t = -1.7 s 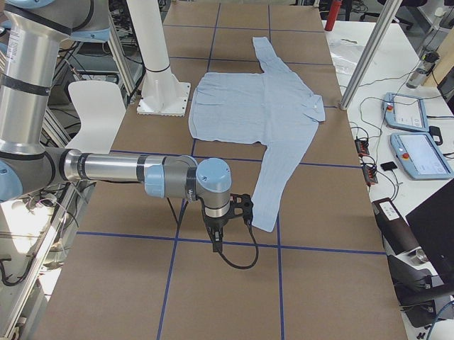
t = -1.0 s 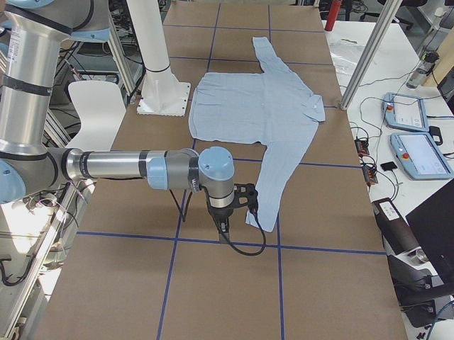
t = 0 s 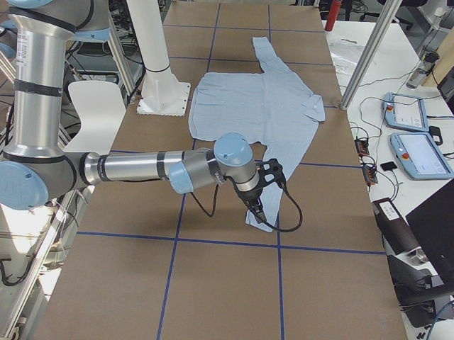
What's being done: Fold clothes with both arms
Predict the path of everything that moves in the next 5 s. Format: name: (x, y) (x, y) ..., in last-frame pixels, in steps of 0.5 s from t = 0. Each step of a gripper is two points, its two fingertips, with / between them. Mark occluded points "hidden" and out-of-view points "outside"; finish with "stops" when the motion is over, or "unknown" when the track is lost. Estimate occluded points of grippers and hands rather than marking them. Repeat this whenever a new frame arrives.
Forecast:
light blue shirt: (262, 118) (262, 118) (262, 118) (262, 118) (262, 118) (262, 118) (262, 117) (262, 116) (261, 111) (260, 108) (259, 106)
robot's right gripper: (253, 195)/(261, 218) (270, 189)/(275, 211) (279, 201)/(284, 223) (274, 209)/(278, 228) (268, 216)/(272, 233) (269, 220)/(271, 232) (273, 218)/(273, 219) (283, 185)/(283, 185) (291, 129)/(291, 129) (285, 87)/(285, 87) (278, 71)/(278, 71)

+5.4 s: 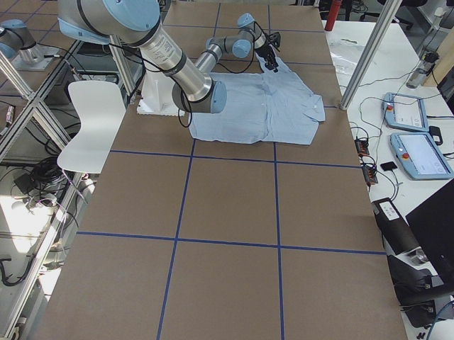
robot's left gripper: outside outside outside (267, 7)/(261, 13) (262, 21)/(259, 25) (257, 32)/(255, 34) (255, 36)/(254, 38) (255, 37)/(253, 40) (254, 39)/(252, 41) (254, 40)/(253, 40) (255, 38)/(255, 38)
robot's right gripper: (277, 67)/(276, 72) (281, 62)/(280, 73) (291, 75)/(292, 87) (292, 103)/(297, 117) (289, 128)/(296, 146) (285, 133)/(293, 152) (283, 135)/(291, 153) (282, 136)/(289, 154) (280, 137)/(288, 155) stops

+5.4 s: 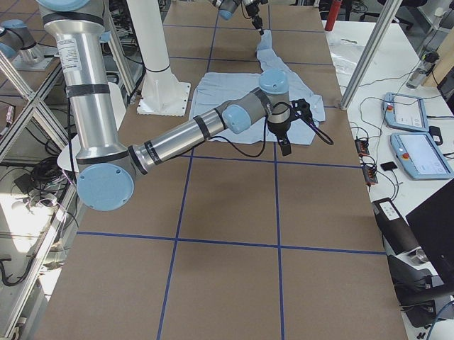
robot's left gripper: (263, 36)/(263, 36) (278, 45)/(278, 45) (280, 62)/(280, 62) (274, 83)/(274, 83) (262, 102)/(262, 104) (259, 98)/(256, 104) (255, 80)/(249, 86) (245, 61)/(240, 67) (230, 63)/(227, 70) (218, 69)/(216, 75) (212, 70)/(211, 74)
robot's right gripper: (278, 136)/(285, 154) (278, 136)/(285, 154) (278, 136)/(285, 154) (278, 136)/(285, 155) (278, 137)/(285, 155) (279, 128)/(283, 147) (262, 114)/(262, 131) (230, 112)/(228, 127) (219, 113)/(216, 128) stops

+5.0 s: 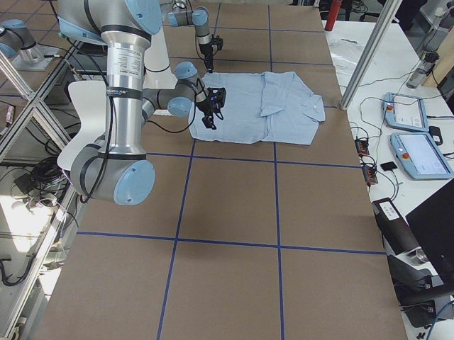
robot's right gripper: (218, 114)/(215, 129) (218, 114)/(215, 129) (218, 114)/(215, 129) (218, 114)/(215, 129) (218, 114)/(215, 129) (214, 117)/(211, 132) (205, 123)/(202, 137) (201, 132)/(199, 142) (199, 132)/(197, 140) stops

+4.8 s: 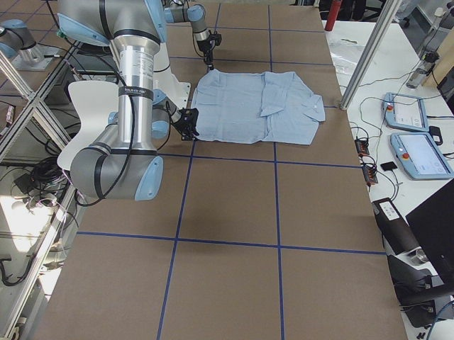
light blue shirt: (257, 108) (257, 108) (257, 108) (252, 104) (244, 97) (250, 100) (257, 102) (259, 104) stops
robot's left gripper: (212, 70)/(212, 70) (212, 70)/(212, 70) (212, 69)/(212, 69) (211, 63)/(211, 63) (200, 36)/(200, 36) (217, 35)/(217, 35) (250, 39)/(250, 39) (269, 48)/(269, 48) (279, 62)/(279, 62) (281, 64)/(281, 65) (278, 57)/(275, 63)
robot's right gripper: (198, 135)/(197, 140) (198, 136)/(196, 141) (197, 138)/(197, 138) (194, 126)/(194, 126) (182, 100)/(182, 100) (196, 91)/(196, 91) (231, 88)/(231, 88) (261, 96)/(261, 96) (278, 117)/(278, 117) (282, 126)/(282, 126) (283, 116)/(282, 121)

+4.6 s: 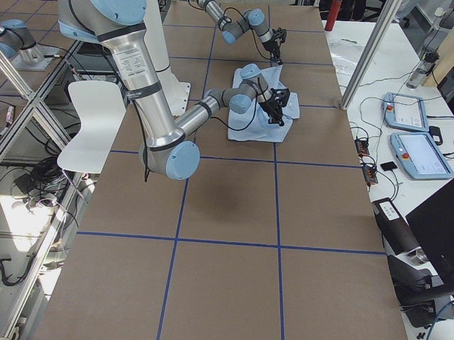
light blue shirt: (261, 106) (261, 106) (262, 106) (262, 106) (262, 106) (263, 103) (267, 90) (275, 83) (287, 80) stops
robot's left gripper: (281, 64)/(281, 65) (276, 56)/(272, 62) (255, 61)/(251, 68) (242, 69)/(240, 76) (238, 74)/(237, 78) (238, 73)/(238, 73) (263, 56)/(263, 57) (307, 52)/(307, 52) (320, 52)/(320, 54) (311, 43)/(308, 52) (305, 30)/(299, 39)
robot's right gripper: (282, 125)/(282, 125) (283, 114)/(281, 120) (281, 107)/(278, 121) (281, 106)/(278, 121) (281, 106)/(279, 120) (281, 105)/(278, 120) (279, 104)/(276, 119) (274, 97)/(272, 112) (270, 93)/(268, 107) (276, 76)/(271, 89) (281, 68)/(277, 78)

